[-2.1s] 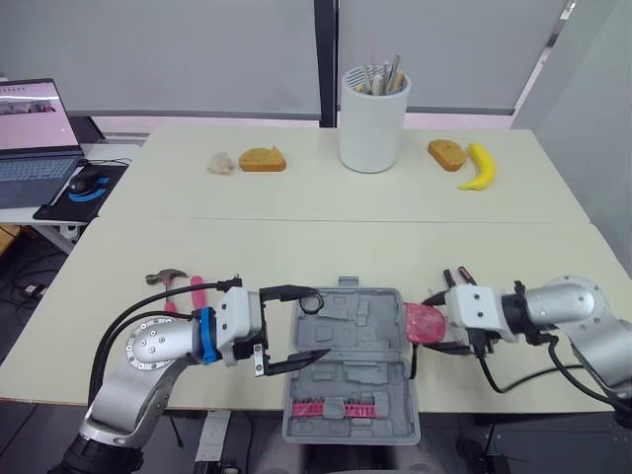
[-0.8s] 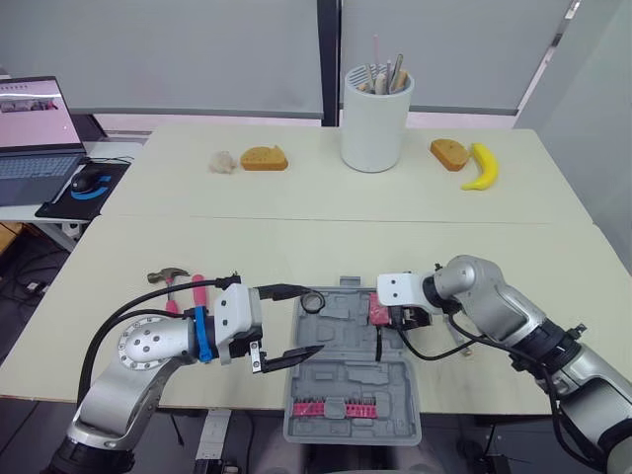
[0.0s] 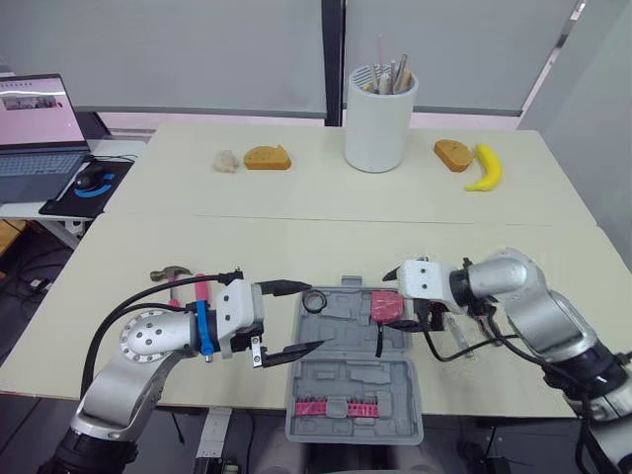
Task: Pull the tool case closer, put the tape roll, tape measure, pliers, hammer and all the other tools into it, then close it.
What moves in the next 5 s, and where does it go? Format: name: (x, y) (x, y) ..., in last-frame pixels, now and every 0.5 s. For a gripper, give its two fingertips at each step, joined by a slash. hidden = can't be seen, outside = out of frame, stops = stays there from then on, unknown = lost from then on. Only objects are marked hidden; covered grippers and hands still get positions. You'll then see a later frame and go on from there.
left gripper: (312, 286)/(325, 341) (314, 286)/(325, 342) (314, 284)/(324, 340) (291, 284)/(303, 336) (194, 275)/(216, 307) (129, 291)/(155, 314) (76, 304)/(106, 319) (183, 207)/(212, 238) (346, 243)/(347, 305) (357, 259)/(357, 322) (360, 262)/(361, 328)
right gripper: (382, 279)/(383, 324) (381, 292)/(380, 305) (379, 297)/(377, 308) (393, 291)/(389, 306) (458, 264)/(447, 296) (518, 269)/(499, 296) (570, 270)/(543, 293) (587, 272)/(551, 292) (564, 323)/(529, 349) (515, 318)/(483, 337) (497, 311)/(465, 325)

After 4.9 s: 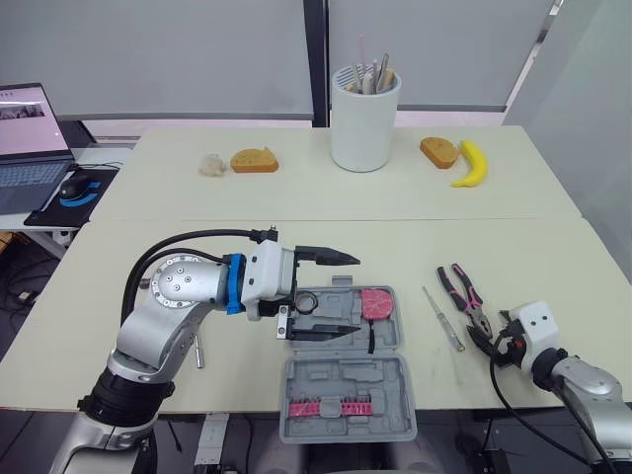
pink and black pliers: (466, 299) (466, 299) (464, 296) (454, 289) (379, 305) (344, 323) (337, 328) (332, 330) stops
left gripper: (360, 262)/(361, 328) (360, 264)/(361, 330) (355, 262)/(357, 327) (325, 264)/(330, 325) (274, 288)/(276, 348) (251, 300)/(250, 358) stops
right gripper: (500, 312)/(466, 326) (485, 309)/(458, 320) (478, 306)/(467, 312) (471, 295)/(460, 304) (401, 303)/(395, 316) (366, 317)/(362, 330) (356, 322)/(352, 333) (350, 324)/(346, 334) (351, 312)/(347, 342) (338, 303)/(329, 319) (335, 312)/(330, 319)

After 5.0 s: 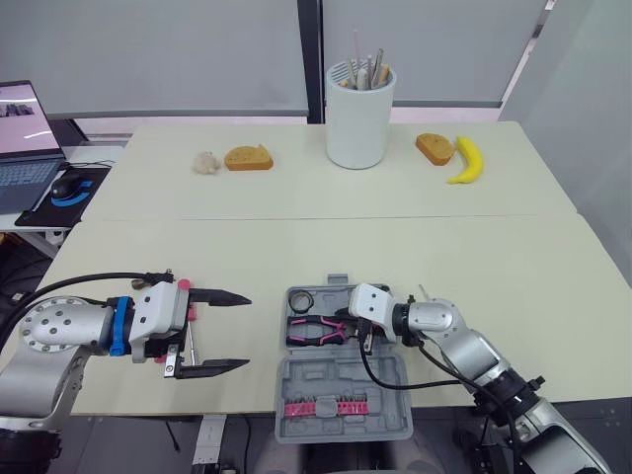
pink tape measure: hidden (374, 304) (374, 304) (374, 304) (374, 304) (374, 304) (374, 304) (374, 304) (378, 296) (379, 282) (378, 274)
pink and black pliers: (332, 331) (332, 331) (332, 331) (332, 331) (332, 331) (332, 331) (332, 331) (335, 331) (338, 321) (340, 306) (339, 296)
grey tool case: (346, 362) (346, 362) (346, 362) (346, 362) (346, 362) (346, 362) (346, 362) (346, 362) (347, 351) (349, 333) (348, 322)
black tape roll: (304, 302) (304, 302) (304, 302) (304, 302) (304, 302) (304, 302) (304, 302) (304, 302) (308, 293) (312, 279) (312, 269)
left gripper: (253, 302)/(250, 360) (253, 300)/(253, 358) (242, 303)/(243, 357) (129, 282)/(149, 318) (147, 306)/(159, 329) (164, 329)/(170, 340) (222, 353)/(223, 356) (283, 359)/(284, 363) (293, 342)/(295, 345) (301, 322)/(303, 324) (301, 310)/(303, 312)
right gripper: (335, 312)/(330, 319) (333, 314)/(331, 320) (364, 294)/(362, 306) (509, 259)/(498, 301) (488, 282)/(481, 311) (467, 306)/(464, 322) (431, 332)/(431, 337) (404, 353)/(403, 355) (399, 340)/(398, 343) (395, 322)/(394, 324) (392, 312)/(391, 314)

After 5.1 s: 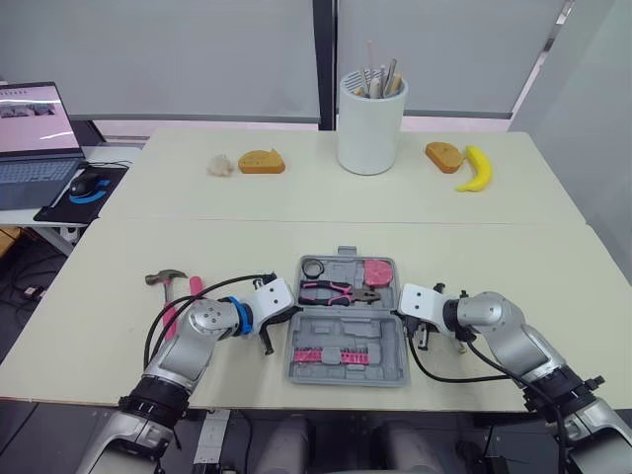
left gripper: (301, 308)/(303, 310) (301, 304)/(303, 306) (302, 303)/(304, 305) (274, 294)/(280, 301) (203, 274)/(218, 294) (153, 261)/(176, 288) (137, 258)/(162, 286) (120, 256)/(148, 283) (222, 271)/(240, 314) (332, 294)/(339, 351) (333, 304)/(341, 360)
right gripper: (391, 311)/(390, 313) (391, 306)/(390, 308) (392, 306)/(391, 308) (412, 299)/(410, 305) (463, 279)/(456, 293) (496, 265)/(487, 289) (505, 263)/(494, 294) (513, 260)/(501, 299) (477, 278)/(485, 319) (435, 306)/(466, 337) (431, 319)/(458, 334)

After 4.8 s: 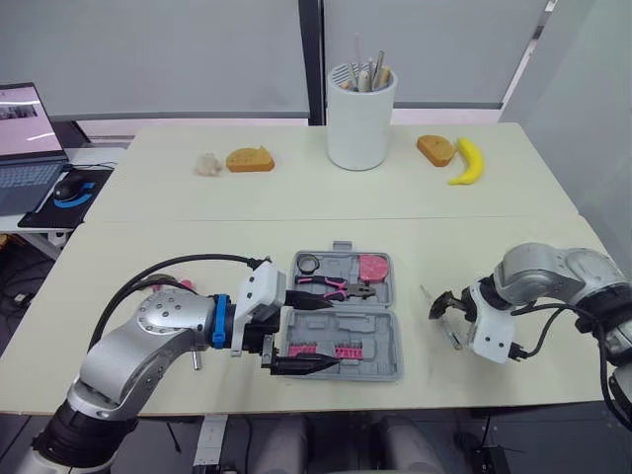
clear tester screwdriver: (438, 317) (438, 317) (449, 316) (459, 315) (457, 312) (460, 310) (460, 310) (460, 310) (460, 310) (460, 310) (446, 306)
left gripper: (334, 304)/(341, 360) (333, 304)/(341, 360) (335, 302)/(343, 357) (338, 301)/(345, 356) (344, 299)/(351, 355) (343, 294)/(351, 352) (352, 281)/(360, 340) (357, 274)/(364, 335) (357, 269)/(360, 331) (357, 269)/(361, 331) (342, 272)/(346, 333)
right gripper: (430, 318)/(464, 338) (434, 322)/(449, 330) (443, 326)/(451, 328) (446, 315)/(446, 323) (449, 304)/(441, 312) (452, 298)/(441, 304) (488, 304)/(468, 329) (485, 292)/(459, 320) (467, 295)/(441, 319) (462, 299)/(447, 312) (443, 298)/(437, 304)

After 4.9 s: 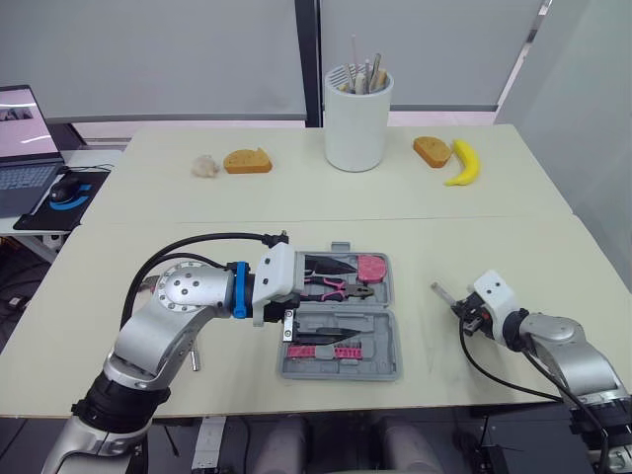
clear tester screwdriver: (460, 310) (394, 298) (342, 321) (330, 322) stops
left gripper: (357, 270)/(361, 332) (287, 281)/(292, 338) (250, 293)/(253, 349) (248, 300)/(250, 355) (247, 301)/(249, 356) (247, 300)/(250, 355) (250, 297)/(253, 353) (250, 294)/(253, 350) (252, 295)/(255, 350) (222, 282)/(231, 332) (153, 282)/(164, 327)
right gripper: (457, 302)/(451, 307) (389, 292)/(386, 299) (337, 318)/(336, 324) (324, 319)/(323, 325) (323, 315)/(322, 321) (320, 316)/(319, 322) (326, 311)/(325, 323) (321, 316)/(320, 321) (324, 316)/(323, 321) (366, 277)/(367, 293) (409, 260)/(403, 285)

